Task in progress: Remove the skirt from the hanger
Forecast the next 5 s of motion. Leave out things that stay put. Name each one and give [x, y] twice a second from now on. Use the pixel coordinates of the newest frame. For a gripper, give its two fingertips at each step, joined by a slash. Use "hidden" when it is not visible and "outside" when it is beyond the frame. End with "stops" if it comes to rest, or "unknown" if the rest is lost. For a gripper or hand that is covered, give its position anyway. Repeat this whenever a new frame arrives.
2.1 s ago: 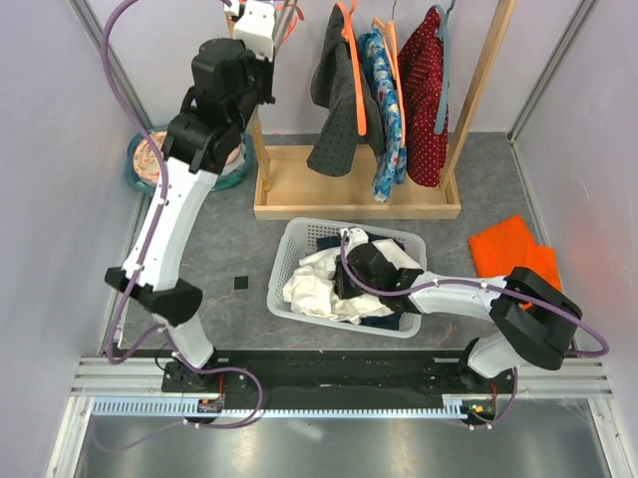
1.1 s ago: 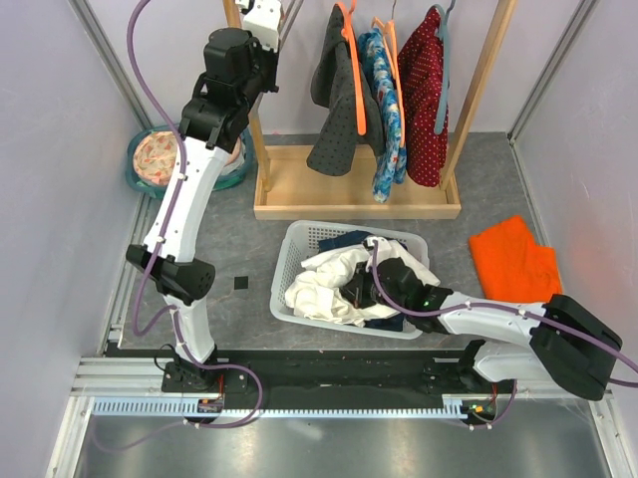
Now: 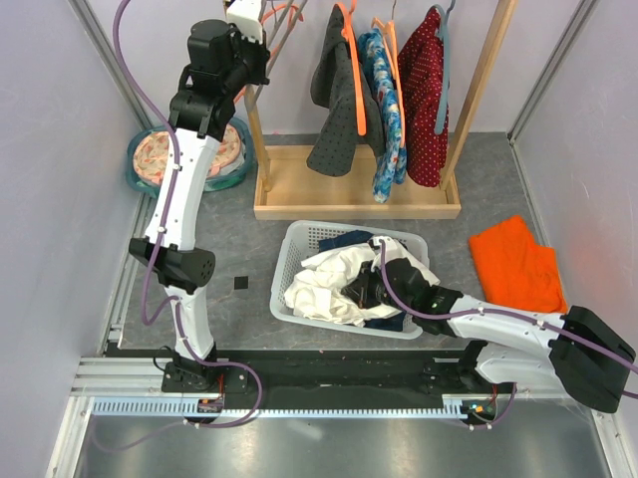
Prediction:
grey dotted skirt: [344, 100] [344, 100] [344, 100] [344, 100] [344, 98] [342, 89] [331, 84] [317, 91] [296, 106] [291, 139] [293, 143]
orange plastic hanger: [353, 66] [353, 66] [353, 66] [353, 66] [352, 64] [349, 56] [330, 52] [308, 59] [268, 76] [276, 101] [280, 105]
light orange hanger with metal hook: [393, 76] [393, 76] [393, 76] [393, 76] [391, 76] [383, 76] stops
blue-grey hanger: [443, 66] [443, 66] [443, 66] [443, 66] [442, 66] [440, 66] [433, 65] [428, 63] stops
left gripper: [258, 55]/[264, 55] [236, 59]/[262, 61] [295, 67]/[326, 72] [339, 72]/[372, 78] [345, 70]/[373, 73] [343, 70]/[357, 72] [324, 68]/[330, 69] [299, 74]/[305, 75] [253, 98]/[259, 100] [257, 124]/[262, 127] [261, 128]/[266, 131]
right gripper: [345, 295]/[343, 288] [346, 299]/[340, 287] [348, 296]/[339, 281] [354, 294]/[340, 277] [362, 294]/[345, 275] [367, 292]/[349, 272] [370, 292]/[351, 271] [370, 292]/[351, 271] [368, 257]/[343, 224] [290, 261]/[267, 231] [279, 240]/[259, 216]

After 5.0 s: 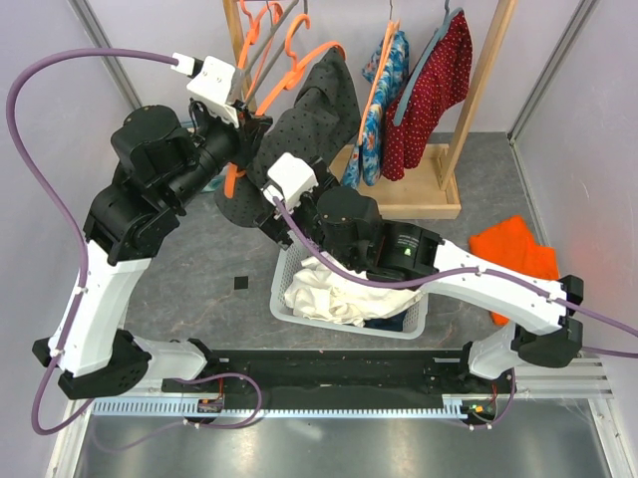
grey dotted skirt: [293, 143] [294, 144] [411, 132] [403, 184] [374, 229] [360, 268] [348, 282] [348, 286] [339, 286] [347, 286] [356, 285]
orange plastic hanger: [280, 105] [280, 105] [288, 107] [286, 100] [285, 97] [285, 97] [285, 97] [283, 98] [281, 96] [291, 83] [295, 69]
light orange hanger with metal hook: [379, 76] [379, 76] [390, 76] [395, 74] [398, 73] [394, 74] [398, 73] [398, 73] [398, 73] [395, 74] [393, 75]
blue-grey hanger: [427, 63] [427, 63] [429, 63] [439, 64] [447, 63] stops
white plastic basket: [350, 279] [350, 279] [350, 279] [350, 279] [350, 279] [350, 279] [350, 279] [350, 279] [349, 279] [359, 276] [365, 275]
cream white skirt: [357, 283] [357, 283] [357, 283] [357, 283] [357, 283] [357, 283] [357, 283] [357, 282] [356, 281] [364, 279] [370, 278]
left gripper: [261, 128]/[266, 131] [261, 128]/[266, 131] [268, 129]/[273, 132] [268, 124]/[273, 127] [267, 121]/[272, 123] [267, 121]/[272, 123] [267, 121]/[272, 124] [266, 122]/[271, 125] [264, 120]/[269, 123] [279, 102]/[285, 105] [288, 83]/[294, 85]
right gripper: [279, 239]/[259, 215] [271, 204]/[267, 197] [548, 152]/[548, 143] [495, 160]/[497, 151] [445, 176]/[448, 168] [401, 206]/[403, 198] [352, 231]/[352, 223] [318, 272]/[315, 264] [323, 283]/[320, 276] [328, 281]/[320, 271] [350, 276]/[342, 266]

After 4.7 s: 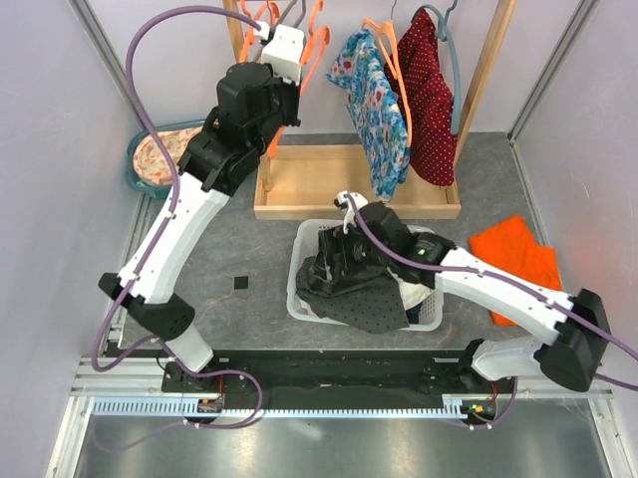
grey dotted skirt: [354, 287] [358, 284] [361, 282] [353, 281] [339, 277] stops
blue floral skirt: [377, 111] [377, 111] [377, 112] [377, 112] [377, 112] [377, 112] [377, 112] [377, 112] [376, 112] [371, 110] [364, 106]
orange plastic hanger: [297, 76] [293, 62] [290, 57] [292, 62] [301, 61] [308, 60] [300, 62] stops
white plastic basket: [365, 275] [365, 275] [365, 275] [357, 272] [345, 268] stops
cream white skirt: [370, 278] [370, 278] [370, 278] [363, 275] [352, 271] stops
left gripper: [289, 92]/[295, 94] [287, 75]/[293, 76] [286, 65]/[292, 66] [275, 65]/[291, 67] [276, 68]/[307, 74] [322, 85]/[352, 94] [340, 101]/[368, 112] [322, 125]/[351, 146] [309, 141]/[338, 169] stops
right gripper: [330, 278]/[319, 267] [370, 275]/[364, 264] [393, 274]/[390, 264] [383, 276]/[380, 266] [373, 274]/[370, 256] [381, 243]/[378, 212] [405, 157]/[399, 123] [397, 111]/[397, 77] [388, 84]/[393, 53] [382, 91]/[387, 70] [396, 94]/[398, 86]

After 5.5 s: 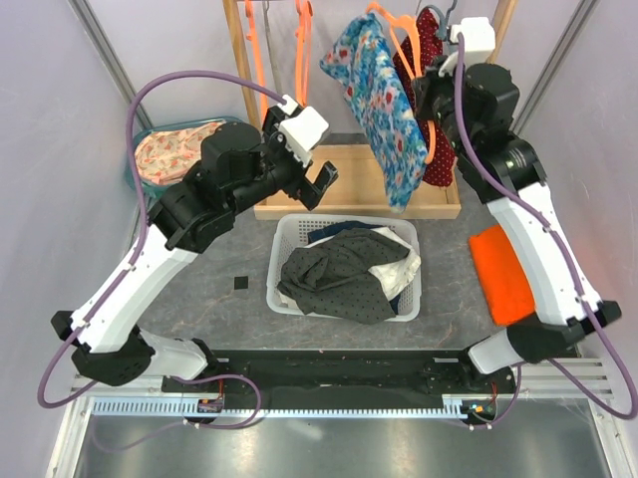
blue floral skirt: [380, 110] [388, 164] [397, 219] [405, 224] [397, 219] [370, 210] [288, 180] [281, 207] [338, 264] [337, 272] [327, 257]
light orange hanger with metal hook: [409, 78] [420, 125] [430, 173] [437, 174] [436, 174] [429, 179] [434, 190] [435, 176] [434, 156] [422, 136] [403, 119]
left gripper: [304, 142]/[333, 170] [310, 127]/[337, 149] [317, 112]/[341, 128] [324, 132]/[336, 143] [318, 128]/[322, 133] [303, 95]/[305, 101] [281, 66]/[284, 72] [313, 120]/[316, 125] [356, 219]/[358, 225] [356, 261]/[356, 267] [338, 257]/[339, 264]
right gripper: [417, 101]/[418, 93] [436, 151]/[438, 144] [456, 201]/[458, 196] [465, 202]/[467, 197] [460, 198]/[462, 193] [440, 193]/[442, 188] [443, 198]/[445, 192] [446, 188]/[448, 182] [448, 171]/[450, 165] [437, 150]/[439, 144] [414, 128]/[416, 122]

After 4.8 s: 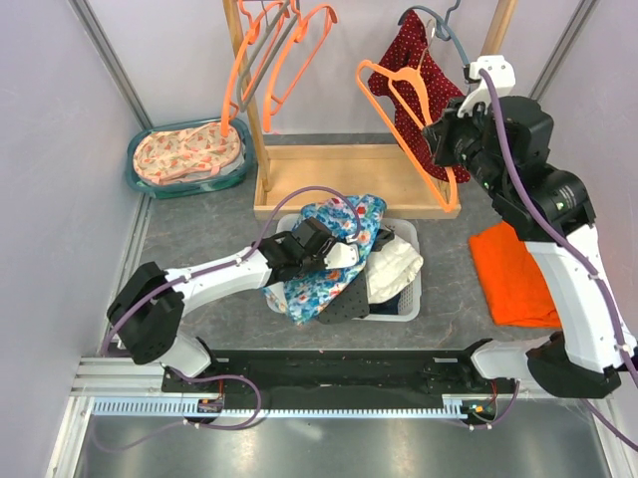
blue floral skirt: [325, 258] [327, 258] [321, 265] [321, 265] [321, 265] [321, 265] [321, 265] [321, 266] [324, 276] stops
orange plastic hanger: [249, 64] [249, 64] [249, 64] [249, 64] [249, 64] [254, 62] [262, 60] stops
grey hanger: [265, 56] [265, 56] [265, 56] [265, 56] [268, 56] [273, 56] stops
orange plastic hanger: [298, 62] [298, 62] [298, 62] [300, 63] [305, 64] [306, 63] [305, 63] [313, 62] [306, 64] [305, 64] [311, 63]
light orange hanger with metal hook: [412, 124] [390, 107] [381, 82] [362, 66] [337, 69] [330, 73] [331, 73] [337, 73] [335, 73] [338, 73] [342, 73]
left gripper: [338, 260]/[339, 267] [338, 247]/[341, 258] [330, 213]/[342, 245] [315, 193]/[331, 240] [308, 182]/[326, 236] [320, 185]/[338, 235] [343, 194]/[359, 237] [360, 223]/[370, 253] [366, 247]/[372, 279] [355, 218]/[363, 262] [347, 193]/[358, 246]
right gripper: [425, 136]/[427, 130] [401, 113]/[403, 107] [392, 89]/[394, 83] [373, 77]/[375, 71] [339, 82]/[344, 75] [362, 93]/[375, 89] [418, 104]/[442, 104] [444, 103]/[473, 105] [457, 88]/[484, 93] [445, 85]/[468, 90] [448, 77]/[458, 80]

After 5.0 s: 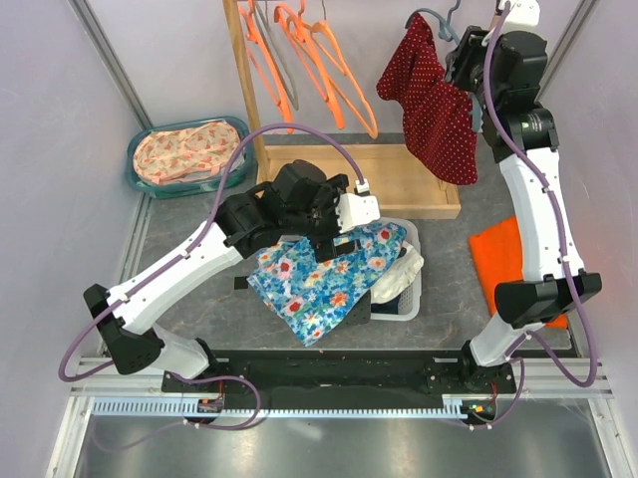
red polka-dot skirt: [431, 101] [425, 94] [420, 89] [426, 109] [432, 179] [430, 213] [408, 206] [330, 200] [313, 222] [323, 251] [327, 260]
blue-grey hanger: [452, 64] [449, 62] [449, 57] [460, 73] [469, 149] [466, 177] [459, 181] [465, 185] [467, 159] [467, 121] [452, 90]
left gripper: [347, 193]/[358, 246] [338, 178]/[356, 234] [331, 166]/[354, 225] [324, 156]/[352, 215] [332, 140]/[359, 183] [369, 166]/[378, 181] [368, 141]/[371, 147] [337, 125]/[339, 131] [346, 173]/[347, 180] [365, 243]/[365, 250] [365, 271]/[365, 282]
right gripper: [448, 77]/[459, 80] [444, 73]/[452, 75] [444, 69]/[450, 71] [460, 95]/[463, 91] [478, 187]/[482, 181] [481, 220]/[485, 215] [468, 210]/[472, 205] [465, 198]/[468, 193] [466, 171]/[469, 165] [466, 136]/[469, 130] [450, 104]/[453, 98]

